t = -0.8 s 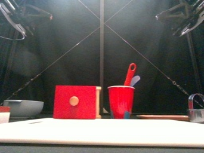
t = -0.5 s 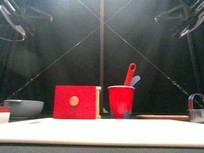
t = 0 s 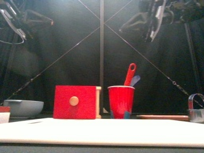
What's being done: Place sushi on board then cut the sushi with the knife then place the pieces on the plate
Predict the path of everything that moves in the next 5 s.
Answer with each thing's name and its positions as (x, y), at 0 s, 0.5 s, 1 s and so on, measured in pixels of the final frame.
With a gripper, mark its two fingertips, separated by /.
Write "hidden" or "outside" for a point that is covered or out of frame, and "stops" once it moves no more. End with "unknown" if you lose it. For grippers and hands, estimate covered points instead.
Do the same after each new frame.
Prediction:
left gripper: (53, 22)/(52, 24) (50, 30)/(50, 32) (50, 43)/(49, 45) (49, 57)/(48, 58) (48, 60)/(47, 62) (47, 63)/(46, 65) stops
right gripper: (120, 31)/(120, 30) (108, 34)/(108, 33) (95, 51)/(96, 51) (82, 69)/(84, 70) (71, 76)/(83, 76) (66, 81)/(84, 80) (79, 73)/(95, 71) (95, 61)/(108, 60) (99, 67)/(113, 69) (76, 76)/(94, 80) (69, 84)/(88, 87)

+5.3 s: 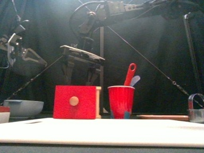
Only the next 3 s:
green toy sushi roll: hidden hidden hidden (79, 81) (92, 54) (124, 60) (144, 74)
left gripper: (47, 64)/(46, 66) (47, 65)/(46, 67) (46, 66)/(45, 67) (46, 66)/(45, 67) (46, 66)/(45, 68) (48, 63)/(47, 65) (51, 60)/(50, 61)
right gripper: (67, 88)/(87, 90) (67, 93)/(87, 95) (74, 95)/(84, 96) (74, 72)/(85, 73) (88, 43)/(99, 43) (121, 49)/(126, 48) (142, 62)/(142, 63)

